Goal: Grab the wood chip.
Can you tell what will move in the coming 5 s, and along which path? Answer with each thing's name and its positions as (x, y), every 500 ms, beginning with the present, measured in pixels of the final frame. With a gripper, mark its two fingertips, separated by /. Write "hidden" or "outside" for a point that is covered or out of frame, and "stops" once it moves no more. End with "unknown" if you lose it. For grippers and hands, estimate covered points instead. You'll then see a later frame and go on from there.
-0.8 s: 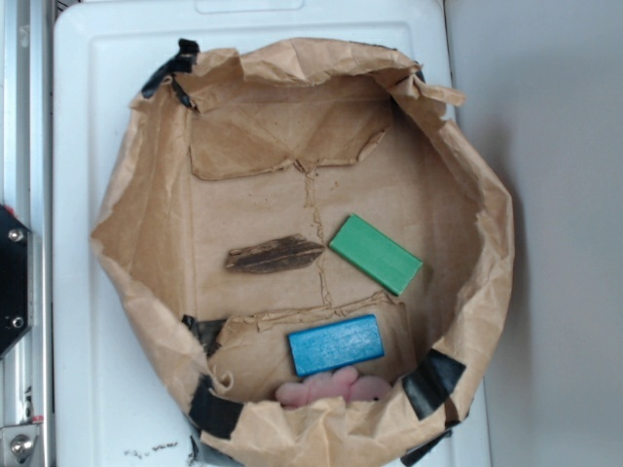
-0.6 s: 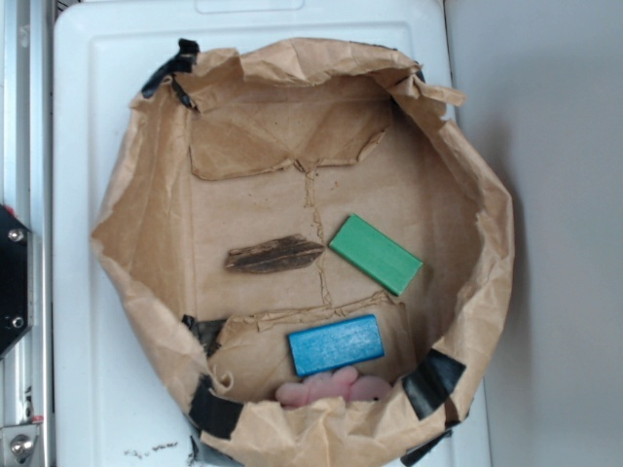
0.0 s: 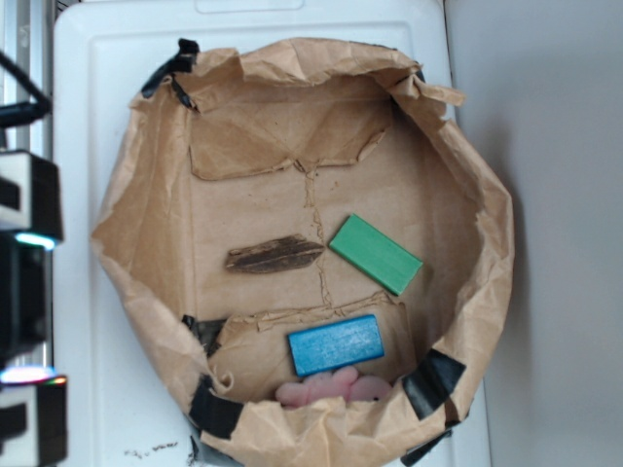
brown wood chip: (274, 254) (274, 254) (274, 254) hidden hidden hidden hidden (246, 254) stops
black robot gripper: (47, 377)/(41, 238) (207, 306)/(201, 186) (250, 289)/(245, 175) (281, 294)/(279, 190) (299, 297)/(304, 202) (300, 286)/(305, 229) (299, 274)/(301, 247) (291, 276)/(294, 230) (273, 282)/(278, 209) (269, 292)/(278, 191) (267, 289)/(276, 193)

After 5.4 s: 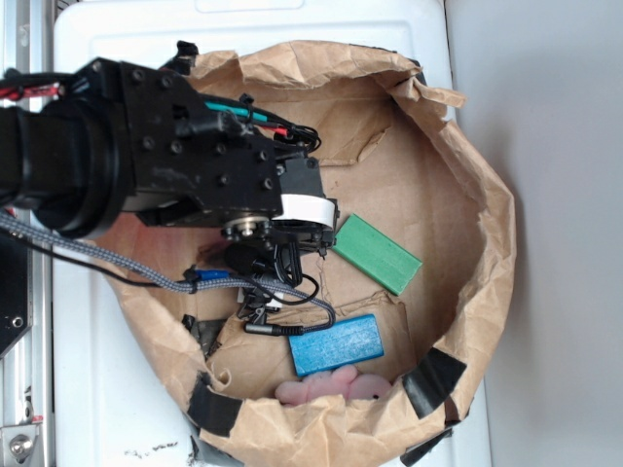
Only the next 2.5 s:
brown wood chip: (246, 254) (246, 254) (242, 244) hidden hidden (198, 206)
black robot gripper: (265, 287)/(274, 195) (265, 282)/(274, 201) (261, 259)/(265, 226) (248, 251)/(250, 218) (239, 239)/(239, 204) (238, 226)/(237, 186)

